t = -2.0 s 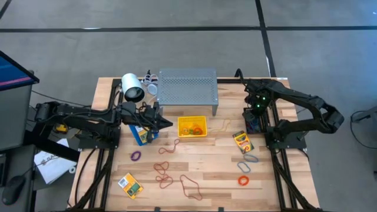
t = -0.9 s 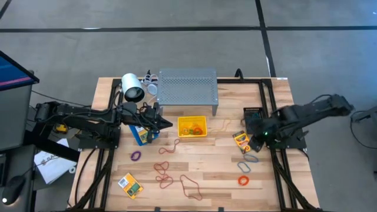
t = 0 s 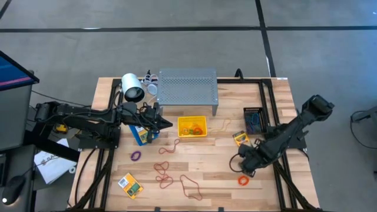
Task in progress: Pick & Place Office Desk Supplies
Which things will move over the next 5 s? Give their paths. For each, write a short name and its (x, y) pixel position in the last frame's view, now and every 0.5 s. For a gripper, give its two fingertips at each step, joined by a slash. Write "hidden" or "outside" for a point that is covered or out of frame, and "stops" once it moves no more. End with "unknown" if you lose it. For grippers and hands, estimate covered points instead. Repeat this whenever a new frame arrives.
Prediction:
robot's right gripper: (249, 161)/(250, 158) (247, 163)/(248, 160) (243, 168)/(247, 162) (243, 168)/(245, 164) (244, 166)/(244, 166) (241, 163)/(241, 163) (241, 141)/(241, 141) (251, 123)/(251, 123) (258, 116)/(258, 116) (256, 119)/(257, 118) (254, 120)/(260, 116)

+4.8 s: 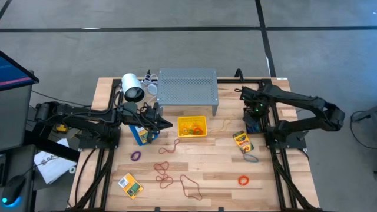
robot's right gripper: (254, 121)/(259, 117) (255, 123)/(259, 120) (248, 135)/(249, 134) (246, 151)/(247, 150) (250, 157)/(251, 155) (248, 164)/(251, 159) (249, 163)/(251, 159) (249, 161)/(249, 161) (250, 155)/(250, 155) (249, 135)/(249, 135) (251, 121)/(251, 121)

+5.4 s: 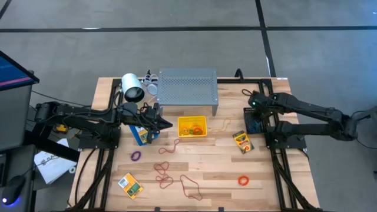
robot's left gripper: (173, 125)/(173, 126) (173, 125)/(173, 125) (173, 125)/(173, 126) (173, 125)/(173, 126) (173, 126)/(173, 126) (173, 126)/(173, 126) (173, 126)/(173, 126) (174, 123)/(174, 124) (186, 130)/(186, 131) (185, 133)/(185, 134) (184, 133)/(184, 134)
robot's right gripper: (253, 118)/(253, 118) (251, 118)/(252, 118) (249, 120)/(255, 117) (253, 122)/(258, 119) (251, 129)/(256, 125) (249, 124)/(254, 120) (252, 131)/(253, 131) (248, 159)/(248, 159) (248, 184)/(247, 183) (246, 187)/(246, 182) (246, 188)/(245, 182)

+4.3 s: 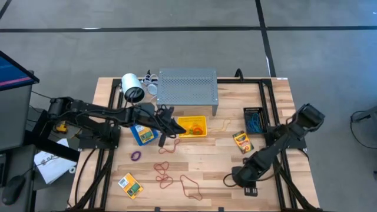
orange coiled hair tie: hidden hidden hidden hidden hidden hidden hidden (235, 162) (228, 153) (216, 148) (201, 150)
robot's left gripper: (186, 132)/(186, 133) (185, 133)/(185, 134) (184, 133)/(184, 133) (184, 133)/(184, 134) (183, 132)/(183, 133) (183, 131)/(183, 132) (183, 131)/(183, 132) (184, 131)/(184, 131) (184, 130)/(184, 131) (184, 131)/(183, 133) (188, 131)/(185, 141)
robot's right gripper: (247, 185)/(247, 181) (245, 187)/(245, 181) (245, 189)/(245, 181) (245, 186)/(244, 180) (244, 186)/(243, 180) (243, 188)/(243, 187) (240, 184)/(240, 184) (239, 166)/(239, 166) (229, 157)/(229, 157) (217, 151)/(217, 151) (204, 154)/(204, 154)

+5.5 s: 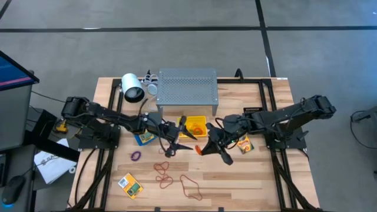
orange coiled hair tie: (199, 150) (197, 151) (196, 149) (195, 147) (197, 132) (193, 126) (192, 129) (192, 130) (190, 131) (186, 132) (186, 132)
robot's left gripper: (197, 141)/(193, 150) (199, 147)/(194, 155) (196, 152)/(196, 153) (196, 150)/(196, 151) (197, 134)/(197, 134) (189, 125)/(189, 125) (187, 128)/(187, 128) (188, 129)/(188, 130) (188, 128)/(189, 134) (183, 121)/(185, 127) (171, 141)/(172, 146)
robot's right gripper: (201, 154)/(201, 154) (199, 155)/(199, 155) (197, 154)/(197, 154) (198, 153)/(197, 151) (202, 148)/(199, 142) (213, 143)/(212, 137) (213, 153)/(213, 148) stops

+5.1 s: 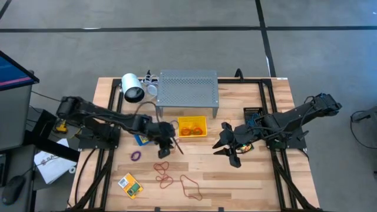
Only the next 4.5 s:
red rubber band: (170, 148) (170, 148) (170, 148) (170, 148) (170, 148) (170, 148) (170, 148) (170, 148) (174, 148) (177, 147)
robot's right gripper: (214, 154)/(213, 149) (216, 159)/(215, 154) (218, 161)/(216, 156) (218, 161)/(216, 156) (218, 162)/(216, 156) (218, 163)/(217, 157) (218, 163)/(217, 157) (218, 163)/(217, 157) (216, 162)/(215, 156) (208, 151)/(206, 144)

